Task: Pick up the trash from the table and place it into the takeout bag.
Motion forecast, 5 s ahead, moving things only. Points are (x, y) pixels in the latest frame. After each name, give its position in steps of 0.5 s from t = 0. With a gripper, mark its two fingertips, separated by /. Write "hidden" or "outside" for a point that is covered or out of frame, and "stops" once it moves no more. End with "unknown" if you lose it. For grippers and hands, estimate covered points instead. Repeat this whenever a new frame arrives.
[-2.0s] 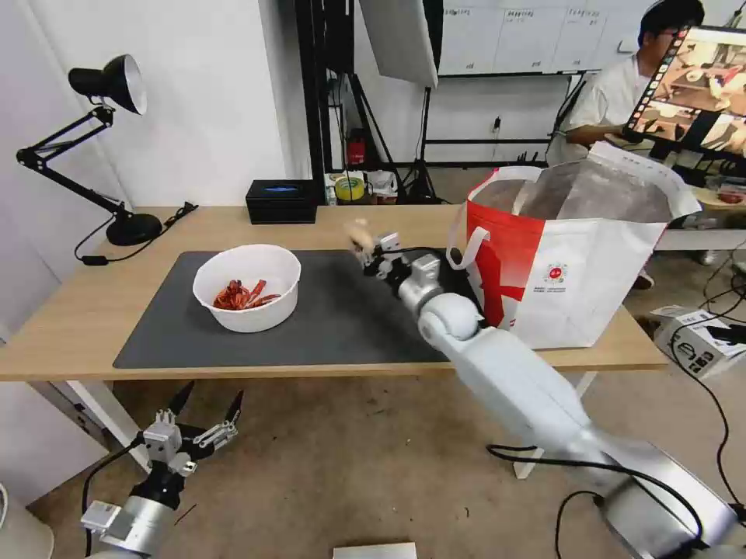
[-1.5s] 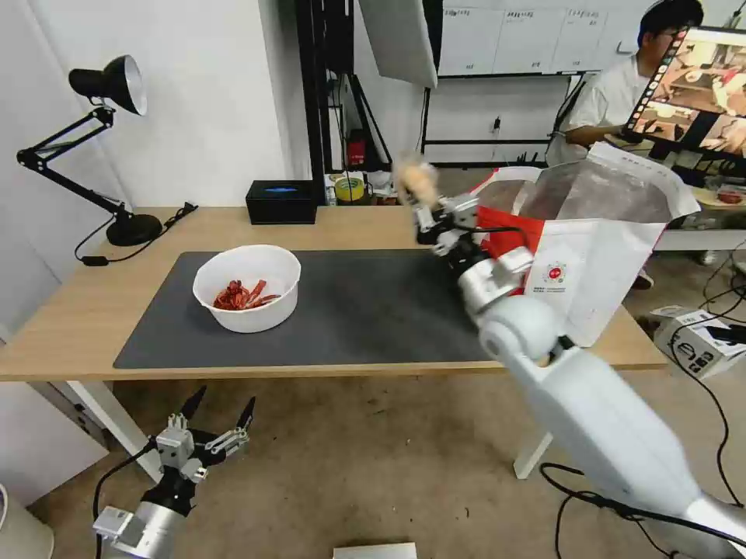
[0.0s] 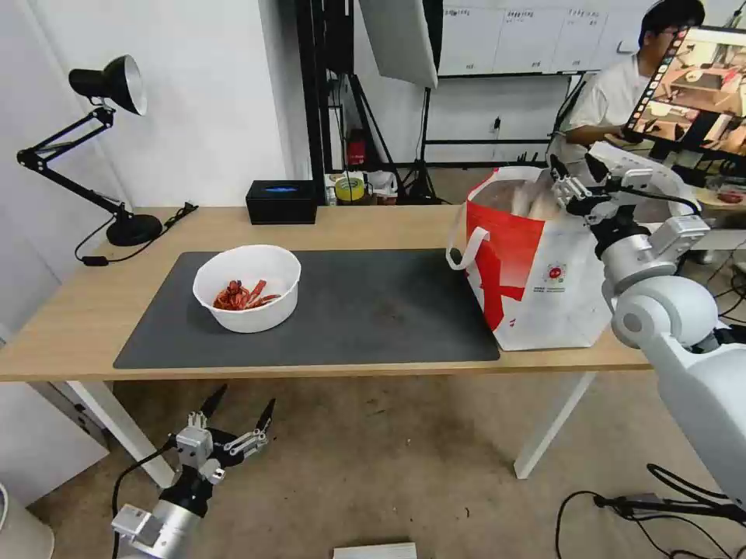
robot's left gripper: (224, 388)/(274, 402) (224, 389)/(274, 402) (220, 388)/(271, 402) (211, 389)/(263, 401) (208, 388)/(259, 399) (207, 390)/(258, 400) (207, 390)/(258, 401) (163, 307)/(220, 309) (167, 272)/(219, 268) (161, 291)/(209, 283) (167, 294)/(212, 281)
robot's right gripper: (588, 157)/(555, 158) (598, 164)/(542, 167) (549, 180)/(497, 187) (493, 266)/(445, 283) (492, 348)/(445, 361) (494, 373)/(448, 382) stops

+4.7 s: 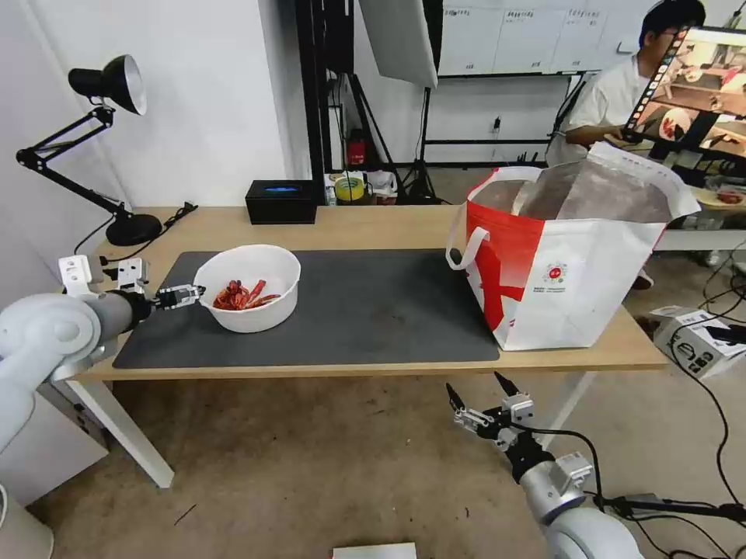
white bowl with crayfish shells: (247, 288) (247, 288) (247, 288) (247, 288) (254, 299) (270, 279) (292, 237) (344, 203) (495, 136) (526, 140) (552, 148)
robot's left gripper: (157, 296)/(205, 287) (174, 296)/(217, 283) (184, 301)/(226, 289) (199, 302)/(229, 293) (214, 298)/(222, 297) (221, 287)/(221, 287) (242, 224)/(242, 224) (292, 189)/(292, 189) (434, 116)/(434, 116) (463, 121)/(464, 121) (488, 134)/(488, 133)

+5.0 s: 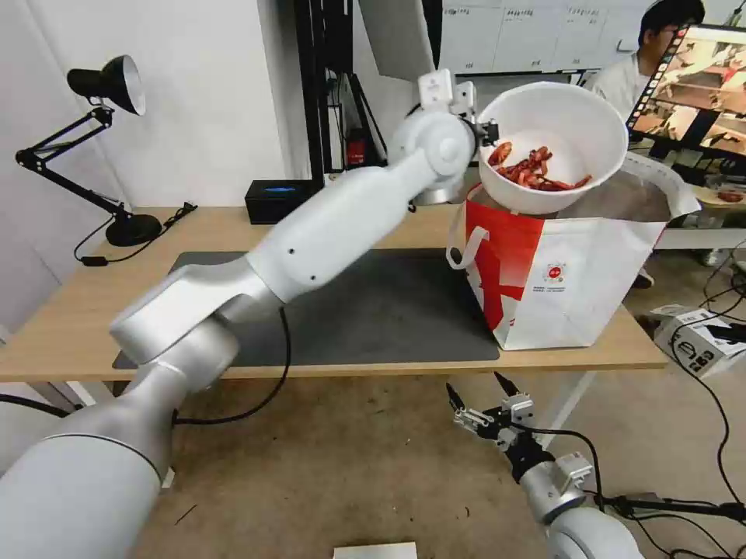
white bowl with crayfish shells: (552, 148) (550, 163) (548, 179) (545, 190) hidden hidden hidden hidden hidden hidden hidden
robot's left gripper: (488, 134)/(488, 133) (481, 147)/(481, 147) (493, 159)/(494, 159) (496, 166)/(496, 166) (485, 181)/(514, 184) (443, 163)/(496, 164) (328, 196)/(374, 195) (252, 242)/(297, 242) (216, 256)/(262, 256) (171, 317)/(220, 317) (156, 357)/(207, 356)

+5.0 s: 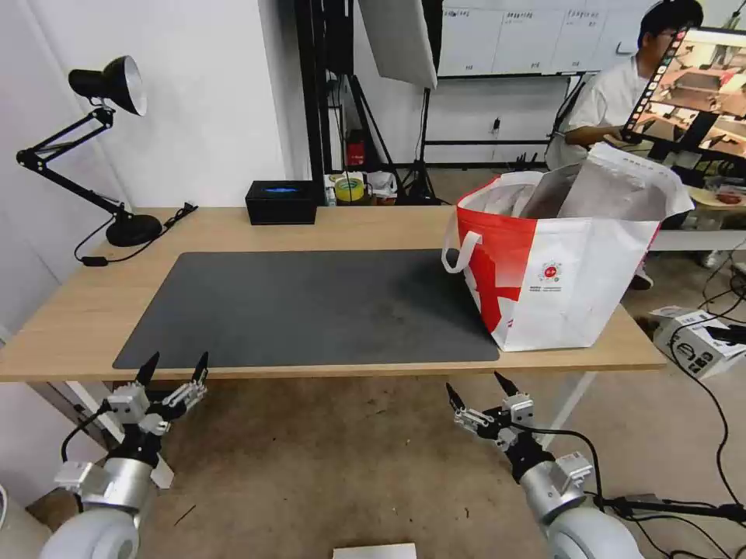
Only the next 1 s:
robot's left gripper: (156, 357)/(207, 356) (154, 378)/(205, 376) (155, 380)/(206, 379)

